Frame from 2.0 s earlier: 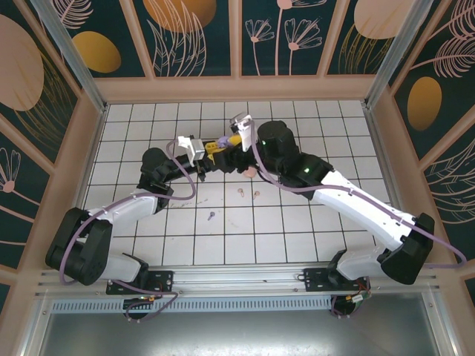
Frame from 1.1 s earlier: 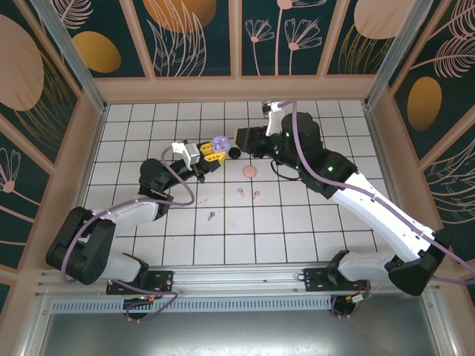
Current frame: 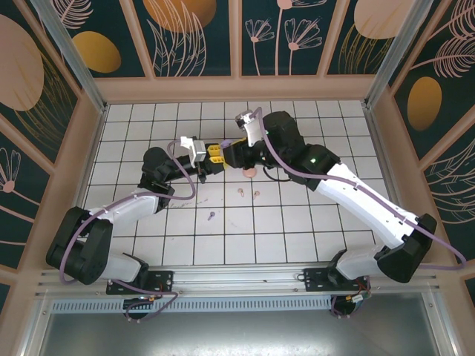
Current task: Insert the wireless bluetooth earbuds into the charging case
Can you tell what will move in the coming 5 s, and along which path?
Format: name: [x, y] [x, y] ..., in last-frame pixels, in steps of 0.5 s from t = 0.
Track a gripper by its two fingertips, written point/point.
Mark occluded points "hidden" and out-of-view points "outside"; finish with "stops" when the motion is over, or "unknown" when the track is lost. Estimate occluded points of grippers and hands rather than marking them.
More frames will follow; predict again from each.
robot's left gripper: [230, 152]/[231, 157] [230, 151]/[232, 157] [230, 151]/[231, 156] [230, 149]/[231, 154] [226, 143]/[228, 148] [226, 142]/[228, 147] [226, 143]/[228, 147] [226, 145]/[229, 149] stops
robot's right gripper: [223, 152]/[232, 147] [220, 152]/[227, 148] [223, 149]/[226, 148] [226, 142]/[227, 141] [235, 131]/[236, 131] [231, 133]/[231, 133] [228, 135]/[229, 135] [225, 140]/[226, 140] [216, 142]/[236, 137] [234, 131]/[257, 128] [223, 146]/[246, 138]

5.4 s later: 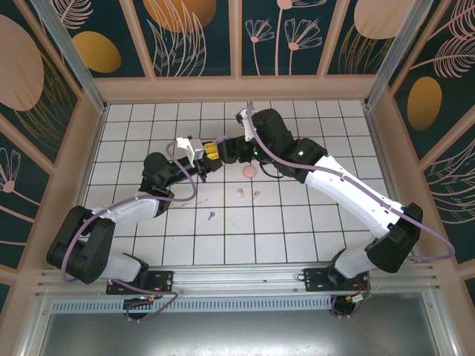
purple charging case: [222, 142] [223, 145] [224, 146] [223, 144] [214, 140] [194, 133] [174, 126] [162, 122] stops
robot's left gripper: [225, 147]/[227, 152] [226, 148]/[228, 153] [226, 149]/[228, 153] [226, 149]/[228, 153] [215, 140]/[219, 144] [187, 127]/[192, 129] [170, 123]/[175, 124] [166, 124]/[170, 125] stops
robot's right gripper: [222, 147]/[245, 140] [225, 144]/[247, 139] [226, 142]/[248, 139] [227, 136]/[246, 133] [237, 164]/[254, 164] [222, 199]/[238, 202] [205, 201]/[217, 204] [203, 207]/[215, 210] [207, 211]/[217, 213] [209, 213]/[216, 214] [211, 213]/[214, 213]

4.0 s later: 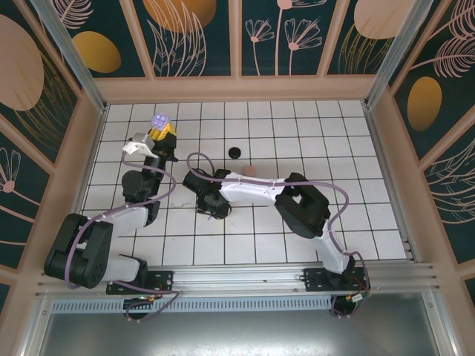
purple charging case: [160, 122] [161, 122] [161, 122] [164, 123] [181, 133] [206, 152] [222, 157] [226, 156] stops
robot's left gripper: [164, 124]/[168, 124] [164, 124]/[168, 124] [164, 124]/[169, 125] [166, 125]/[171, 126] [182, 133]/[186, 136] [205, 154]/[208, 158] [225, 161]/[226, 166] stops
robot's right gripper: [207, 211]/[217, 213] [209, 213]/[216, 214] [211, 213]/[214, 213] [220, 203]/[223, 204] [242, 174]/[245, 175] [246, 137]/[249, 137] [238, 135]/[241, 133] [226, 147]/[229, 145] [226, 150]/[229, 148] [226, 151]/[228, 149] [224, 156]/[226, 154]

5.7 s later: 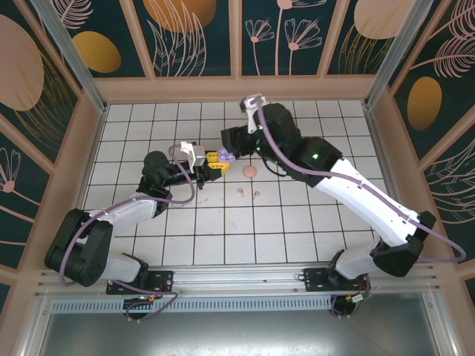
purple charging case: [226, 155] [226, 155] [226, 158] [226, 153] [224, 144] [220, 148] stops
robot's left gripper: [227, 159]/[229, 164] [227, 159]/[228, 164] [229, 161]/[230, 166] [226, 152]/[228, 156] [221, 144]/[223, 144] [220, 150]/[223, 148] [220, 154]/[223, 152] [217, 154]/[223, 151] [200, 138]/[209, 136] [179, 109]/[197, 109] [146, 103]/[174, 97]
robot's right gripper: [226, 132]/[247, 126] [233, 130]/[239, 129] [227, 146]/[228, 146] [267, 153]/[271, 154] [274, 180]/[278, 181] [274, 179]/[279, 180] [274, 179]/[279, 180] [275, 178]/[280, 179] [276, 177]/[284, 179] [274, 171]/[293, 174] [271, 168]/[291, 172]

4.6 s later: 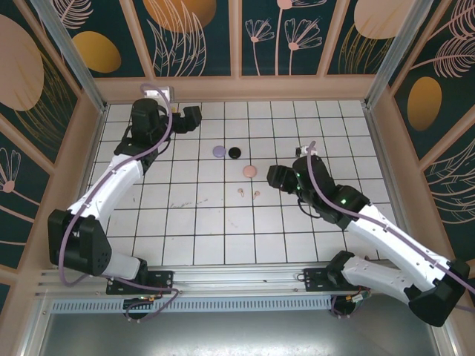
robot's left gripper: [174, 109]/[196, 108] [140, 104]/[168, 95] [132, 107]/[161, 99] [132, 109]/[161, 102] [137, 116]/[165, 109] [149, 134]/[175, 130] [151, 140]/[177, 136] [159, 141]/[183, 139] [159, 143]/[183, 138] [156, 145]/[180, 138] [169, 151]/[190, 148]
robot's right gripper: [273, 170]/[293, 174] [270, 166]/[290, 170] [262, 159]/[282, 163] [255, 160]/[275, 164] [257, 153]/[276, 158] [254, 155]/[273, 158] [247, 159]/[265, 161] [241, 168]/[259, 167] [243, 172]/[258, 171] [244, 171]/[255, 170] [245, 164]/[256, 164]

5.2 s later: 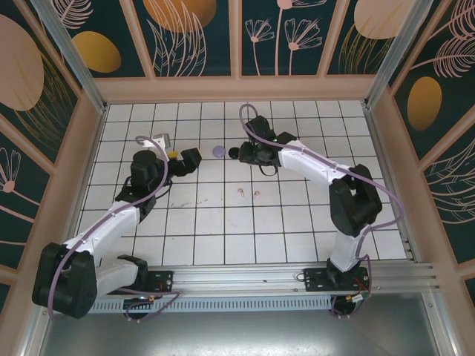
pink charging case: hidden hidden [240, 145] [239, 146] [238, 145] [239, 144] [240, 142] [245, 142] [252, 148] stops
robot's left gripper: [178, 153]/[198, 150] [201, 152]/[218, 153] [214, 152]/[223, 153] [230, 149]/[238, 150] [234, 145]/[240, 146] [238, 144]/[240, 145] [239, 144]/[241, 145] [242, 146]/[244, 147] [249, 150]/[250, 151] stops
robot's right gripper: [245, 156]/[256, 157] [239, 142]/[249, 147] [239, 136]/[246, 145] [238, 137]/[244, 147] [238, 137]/[243, 147] [238, 136]/[243, 146] [236, 132]/[245, 148] [266, 121]/[277, 135] [259, 145]/[272, 145] [256, 151]/[267, 149] [256, 153]/[267, 152]

